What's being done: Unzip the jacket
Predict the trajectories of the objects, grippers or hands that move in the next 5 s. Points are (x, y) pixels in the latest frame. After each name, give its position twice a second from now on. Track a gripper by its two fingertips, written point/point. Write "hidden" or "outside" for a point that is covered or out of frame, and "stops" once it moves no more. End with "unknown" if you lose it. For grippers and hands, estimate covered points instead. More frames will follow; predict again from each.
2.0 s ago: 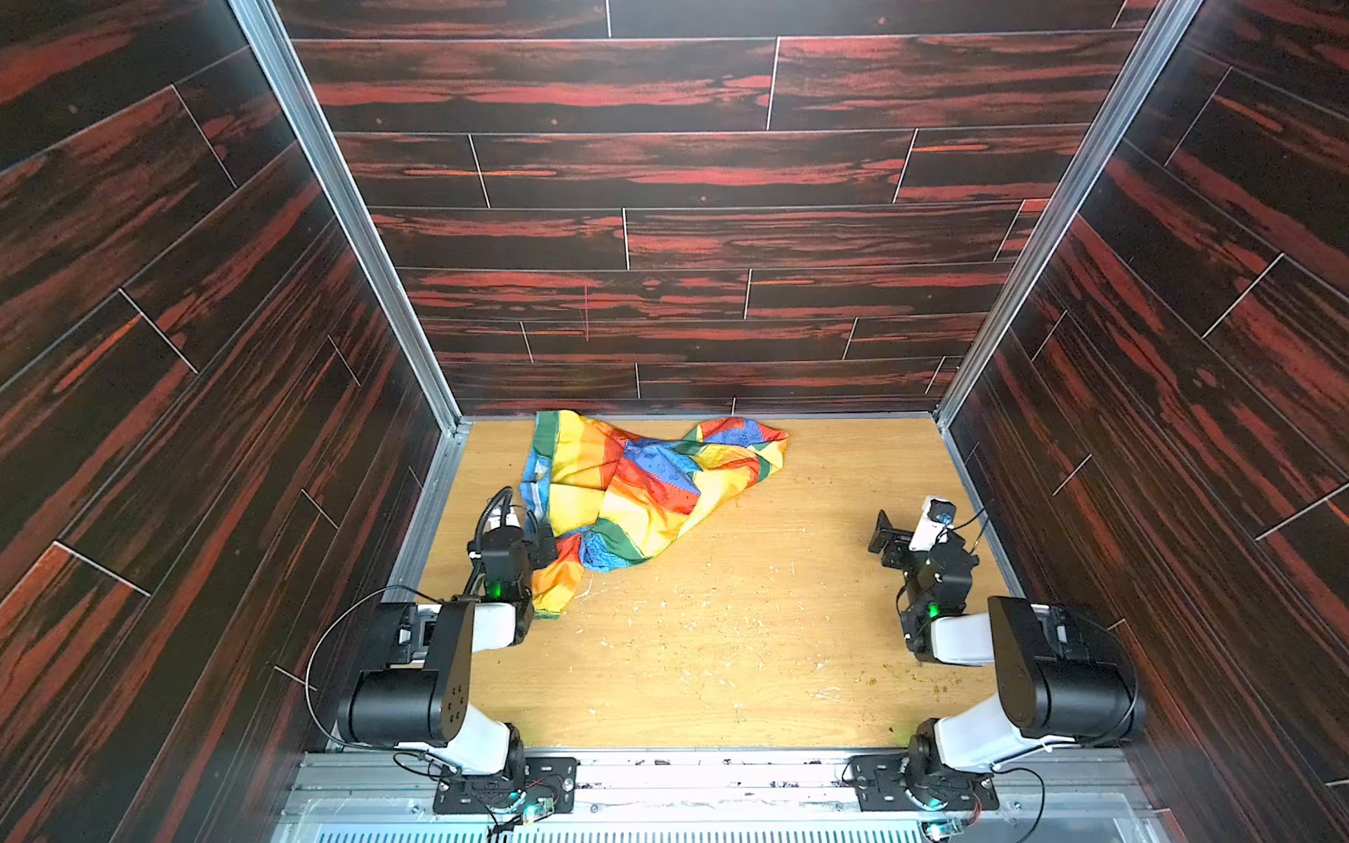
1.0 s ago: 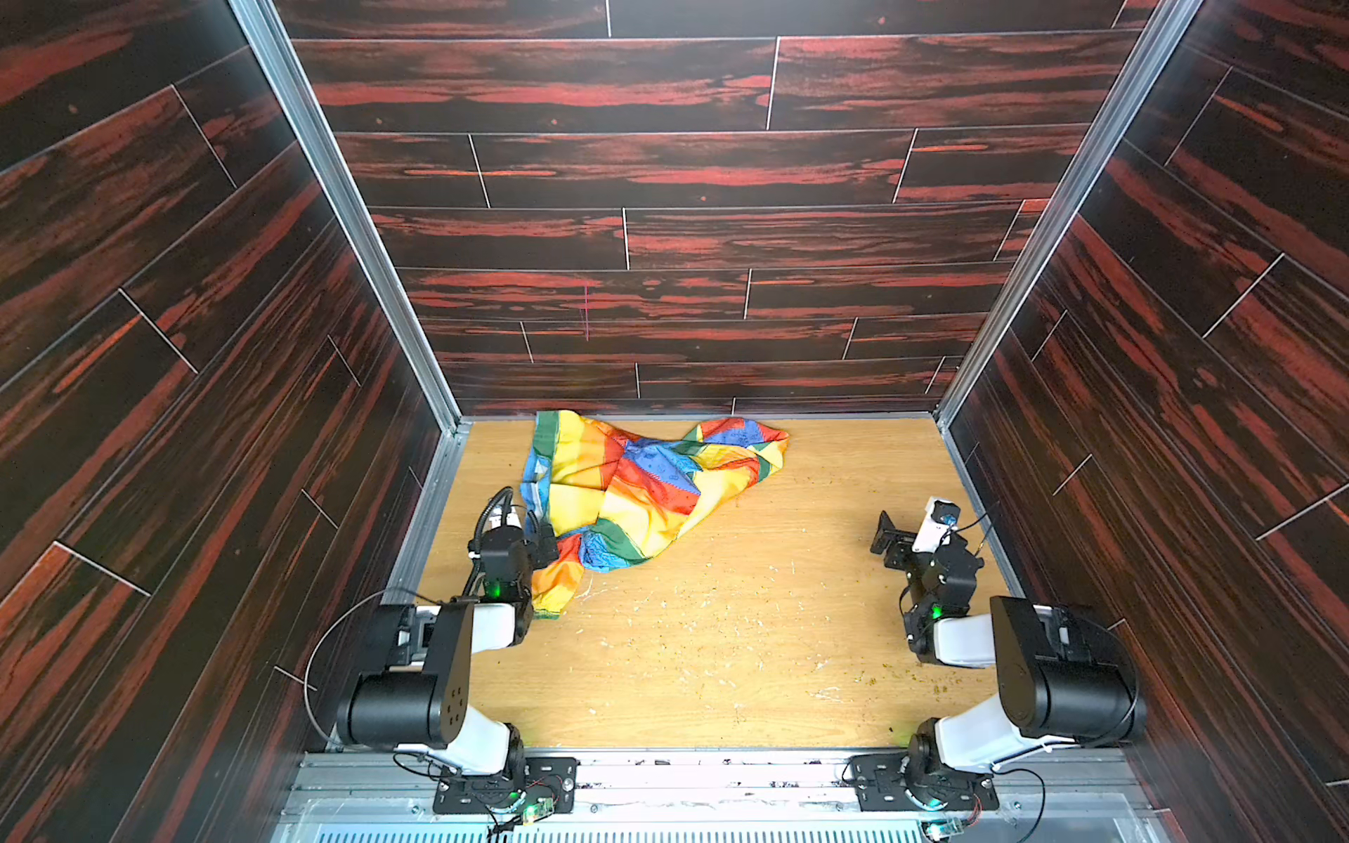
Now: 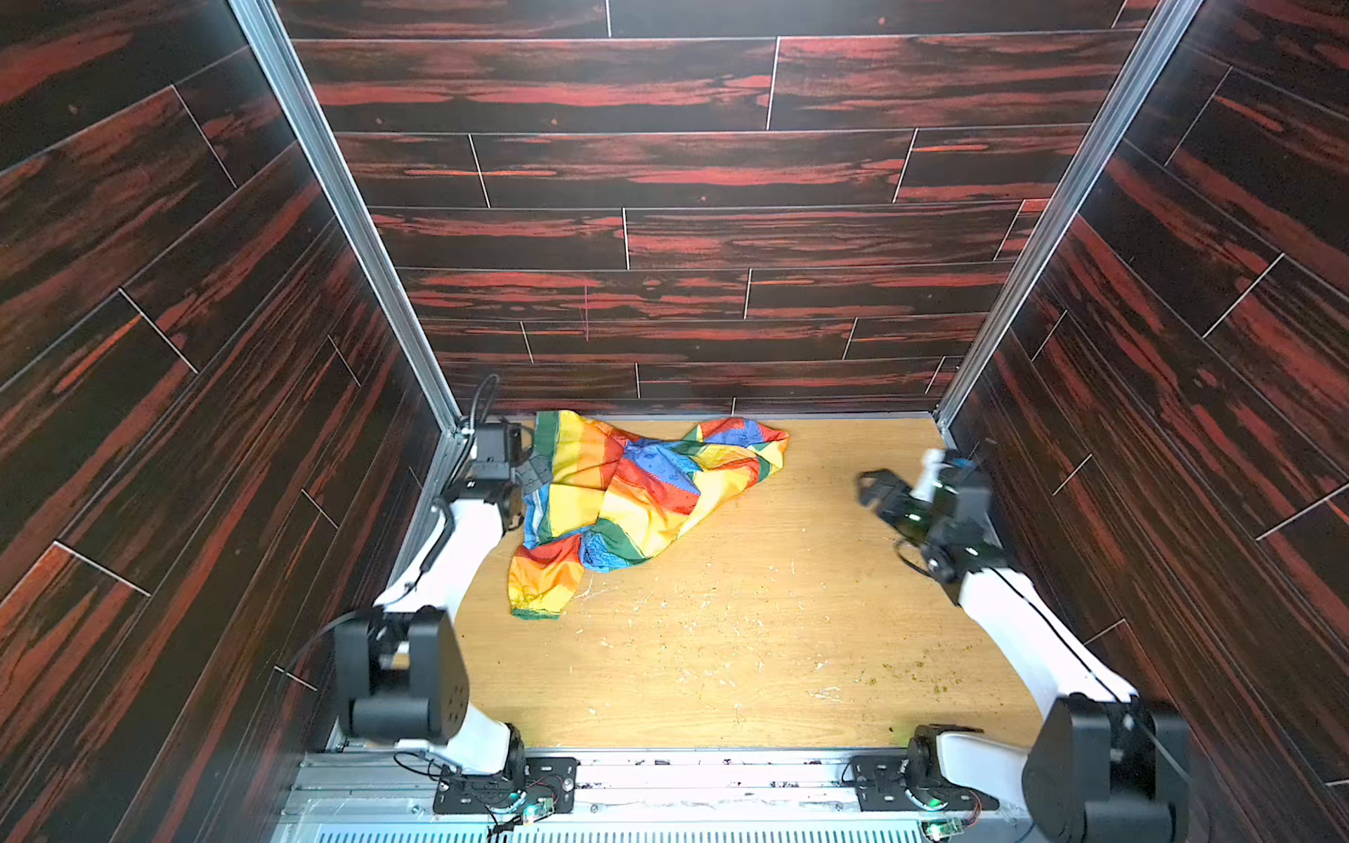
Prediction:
rainbow striped hooded jacket: (624, 495) (624, 495) (624, 495) (624, 495) (624, 495) (624, 495) (640, 504) (657, 513) (687, 572) (700, 601) (700, 601)
robot's left gripper: (484, 489)/(531, 464) (503, 464)/(539, 447) (513, 436)/(547, 422) (520, 444)/(549, 430) (534, 442)/(554, 430) (551, 440)/(552, 440) (573, 402)/(574, 402) (703, 449)/(704, 449) (766, 565)/(811, 598) (601, 501)/(648, 502) (646, 527)/(693, 538)
robot's right gripper: (863, 474)/(899, 500) (716, 487)/(756, 477) (718, 465)/(763, 450) (711, 456)/(755, 441) (709, 459)/(753, 444) (711, 458)/(754, 446) (742, 459)/(788, 458) (866, 460)/(911, 484) (896, 494)/(940, 523) (775, 537)/(819, 545) (801, 546)/(832, 566)

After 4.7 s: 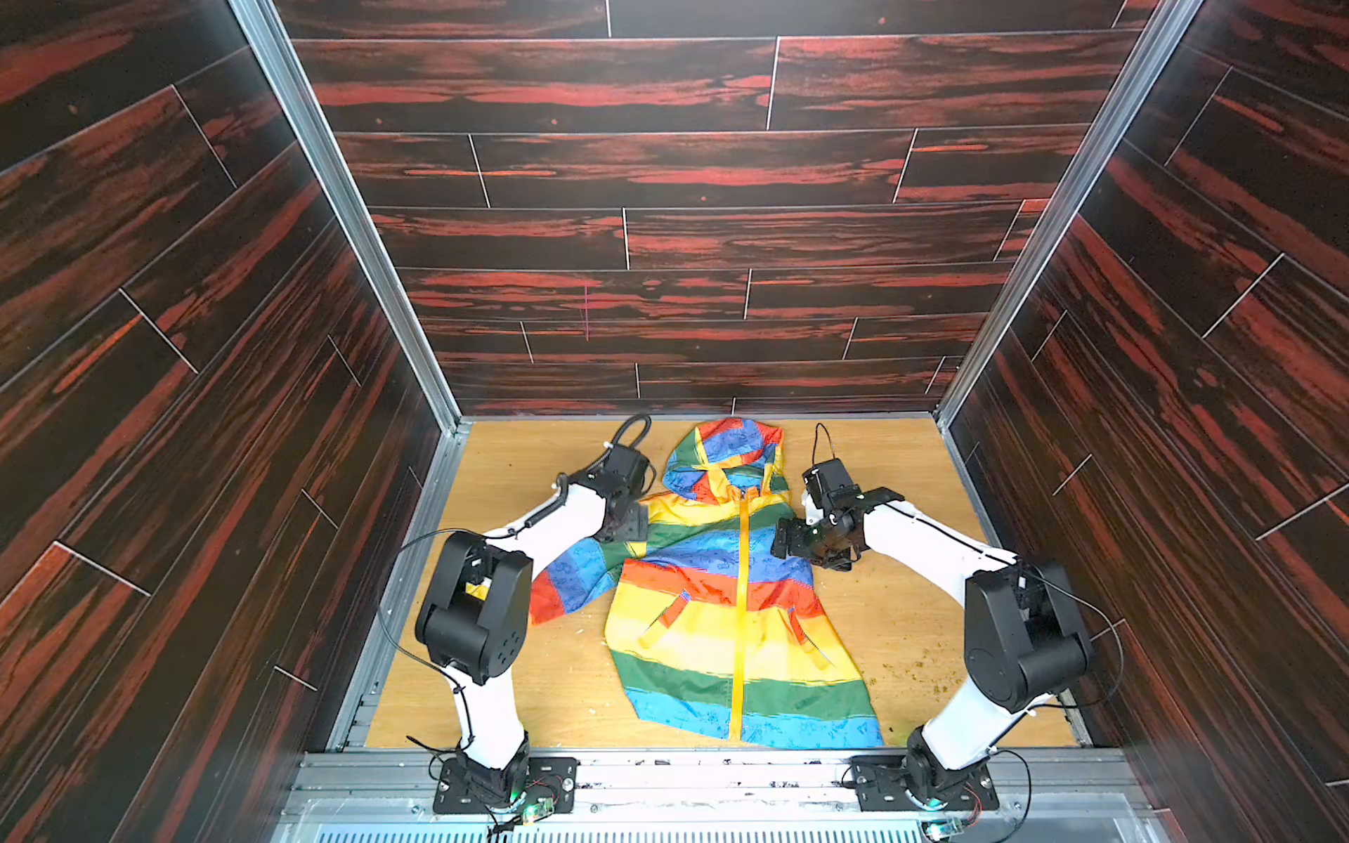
rainbow striped hooded jacket: (700, 601) (700, 601) (700, 601) (696, 596) (685, 586) (674, 577) (670, 574) (657, 564) (642, 553) stops
robot's left gripper: (589, 528)/(636, 530) (719, 529)/(765, 550) (779, 571)/(820, 598) (783, 592)/(785, 593) (722, 548)/(723, 548) (703, 553)/(703, 553) (695, 549)/(696, 549) (659, 530)/(660, 530) (627, 540)/(628, 540) stops
robot's right gripper: (775, 546)/(819, 554) (818, 551)/(845, 575) (888, 550)/(908, 582) (882, 552)/(903, 583) (814, 568)/(837, 583) (768, 574)/(796, 582) (740, 584)/(760, 584) (674, 583)/(680, 578) (722, 537)/(745, 533) (722, 550)/(750, 547) (715, 538)/(737, 537)

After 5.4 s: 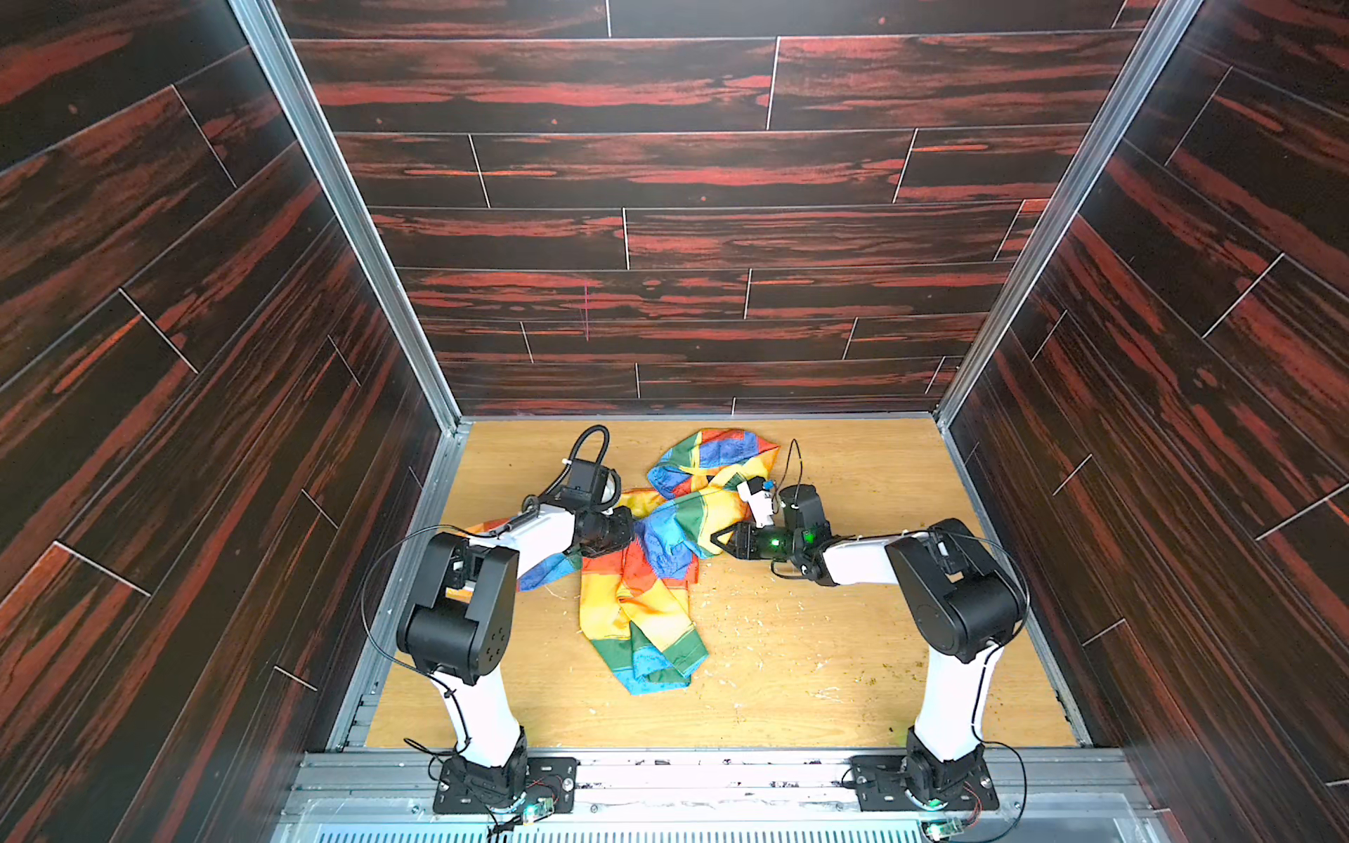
robot's left gripper: (631, 539)/(631, 539) (627, 510)/(628, 510) (640, 508)/(640, 508) (633, 504)/(633, 504) (630, 506)/(631, 506) (631, 507)/(631, 507) (635, 508)/(635, 508) (670, 511)/(671, 511) (697, 517)/(698, 517) (642, 532)/(643, 532) (639, 531)/(640, 531)
robot's right gripper: (713, 533)/(720, 533) (727, 501)/(727, 501) (766, 456)/(766, 456) (776, 523)/(801, 527) (702, 563)/(725, 564) (677, 561)/(696, 563) (707, 549)/(708, 549) (777, 493)/(778, 493) (804, 486)/(805, 486) (774, 490)/(808, 493) (774, 570)/(796, 579)

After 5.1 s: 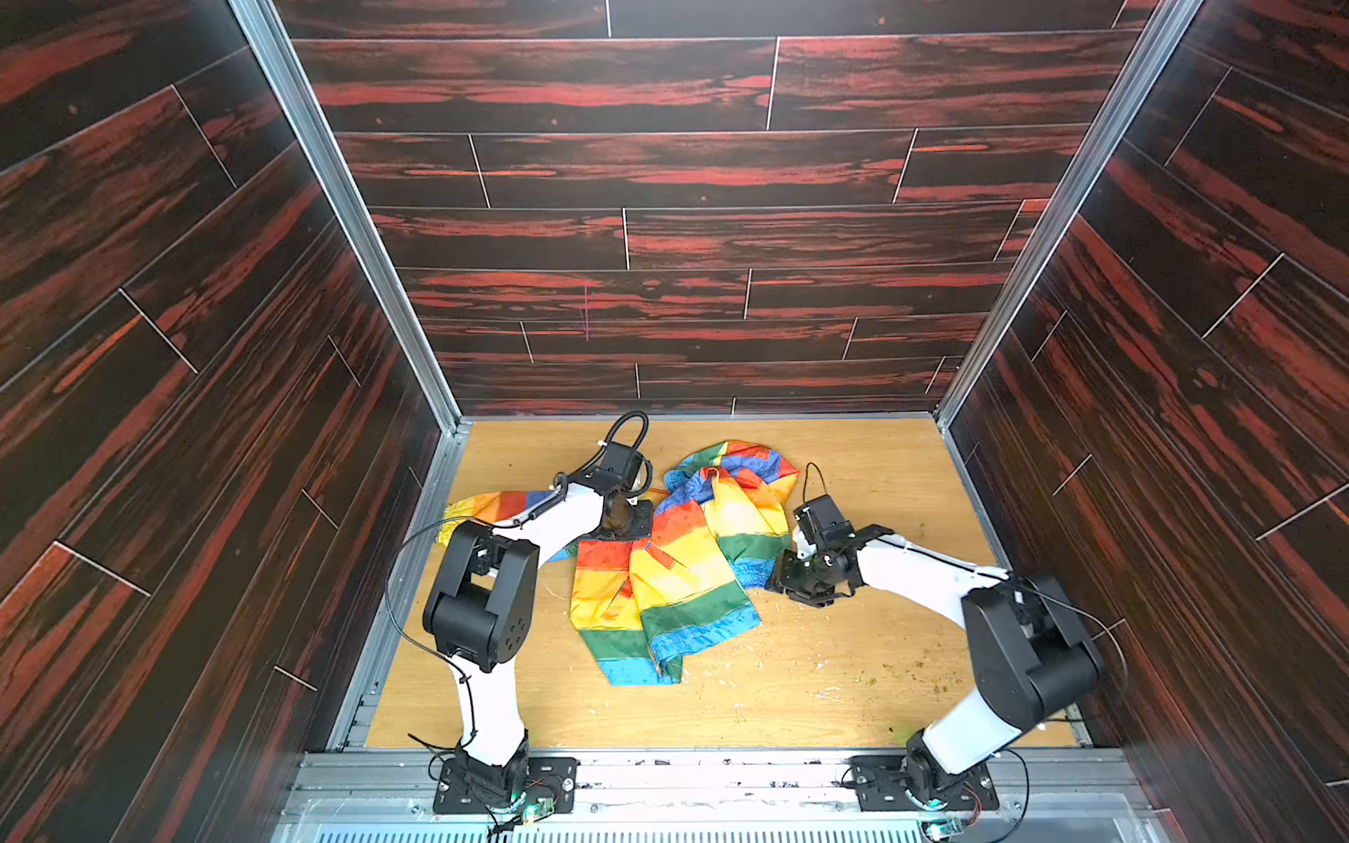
rainbow striped hooded jacket: (655, 556) (655, 556) (656, 556) (664, 560) (701, 587) (714, 599) (713, 591) (712, 581) stops
robot's left gripper: (640, 531)/(640, 531) (641, 532)/(642, 531) (643, 532)/(643, 532) (658, 533)/(659, 533) (756, 588)/(762, 591) (649, 512)/(683, 515) (629, 525)/(662, 529) (612, 529)/(629, 529) (587, 510)/(610, 508) (556, 535)/(600, 521) (569, 584)/(610, 567)
robot's right gripper: (769, 582)/(791, 590) (757, 567)/(782, 577) (760, 564)/(763, 565) (823, 556)/(823, 557) (980, 554)/(981, 555) (899, 503)/(935, 522) (808, 571)/(828, 580) (815, 543)/(819, 544) (795, 472)/(805, 475) (759, 505)/(779, 508) (682, 581)/(686, 581)

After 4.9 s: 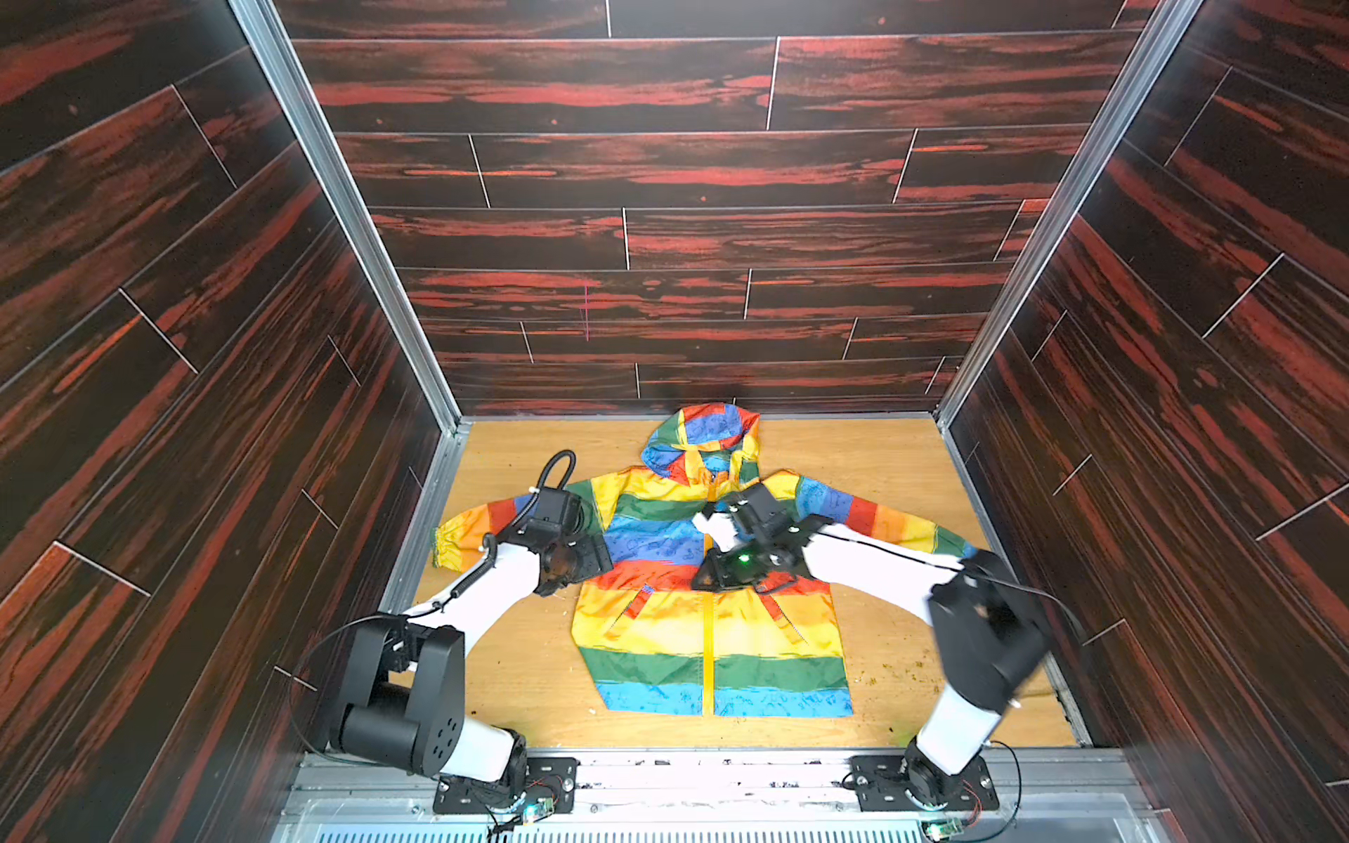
robot's left gripper: (565, 578)/(608, 561) (574, 605)/(612, 585) (607, 618)/(633, 597) (601, 655)/(620, 646) (611, 617)/(612, 617) (576, 622)/(603, 613) (567, 609)/(607, 604) (644, 637)/(661, 641) (652, 663)/(687, 675) (550, 564)/(599, 553) (515, 551)/(558, 525)
robot's right gripper: (692, 581)/(697, 581) (678, 583)/(682, 583) (686, 588)/(691, 588) (687, 589)/(691, 589) (689, 588)/(693, 589) (703, 584)/(706, 585) (727, 563)/(740, 564) (760, 602)/(764, 603) (781, 630)/(784, 631) (786, 575)/(816, 587) (838, 646)/(875, 668)

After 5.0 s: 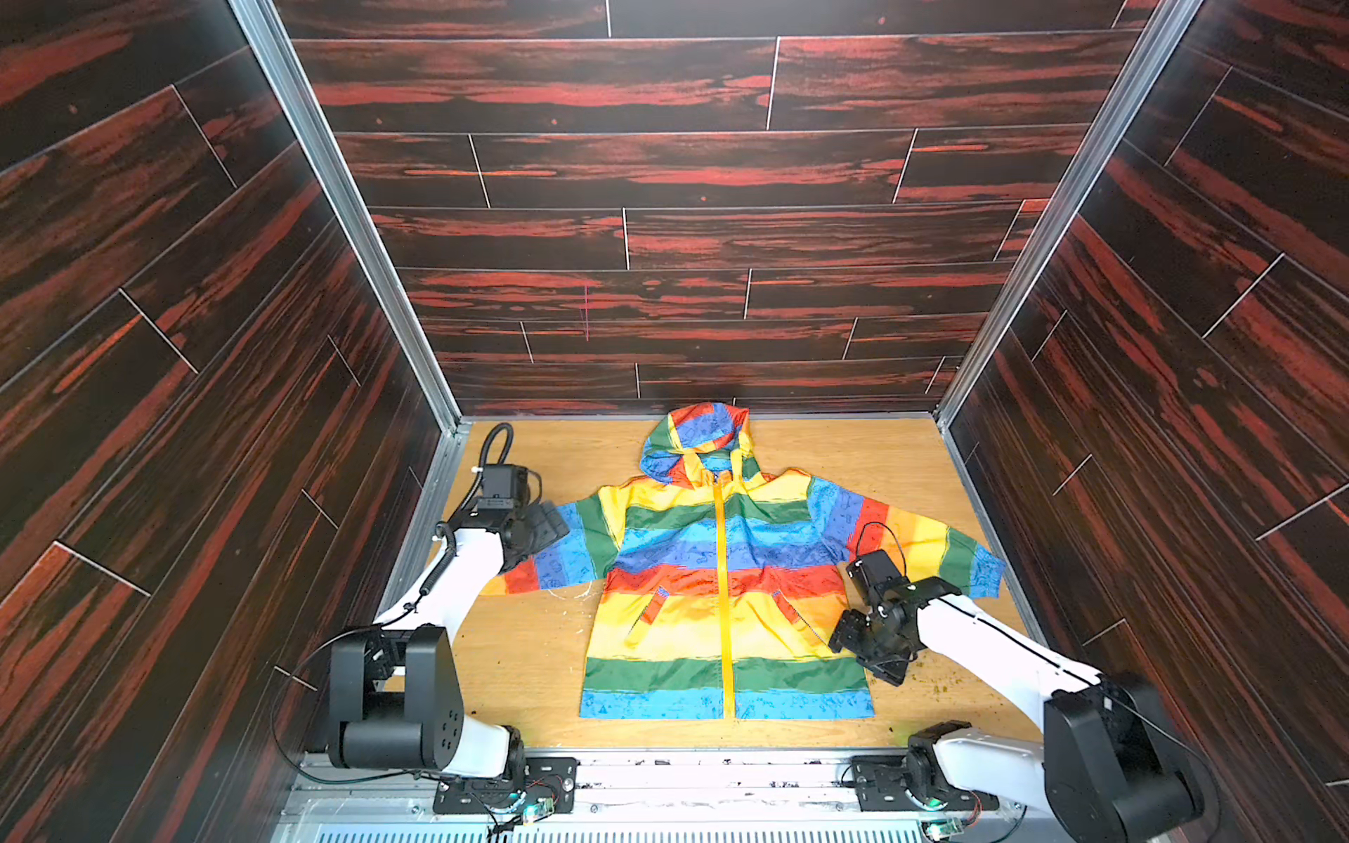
robot's left gripper: (515, 551)/(558, 525) (536, 534)/(577, 510) (574, 498)/(617, 482) (675, 478)/(706, 468) (700, 472)/(721, 468) (703, 479)/(720, 476) (712, 484)/(715, 483) (726, 483)/(726, 483) (723, 456)/(723, 455) stops
robot's right gripper: (838, 646)/(875, 668) (861, 665)/(863, 666) (871, 632)/(904, 654) (812, 520)/(842, 537) (806, 526)/(836, 542) (805, 533)/(835, 548) (802, 536)/(832, 551) (808, 481)/(841, 491) (752, 466)/(764, 471) (736, 463)/(744, 469) (734, 464)/(741, 470)

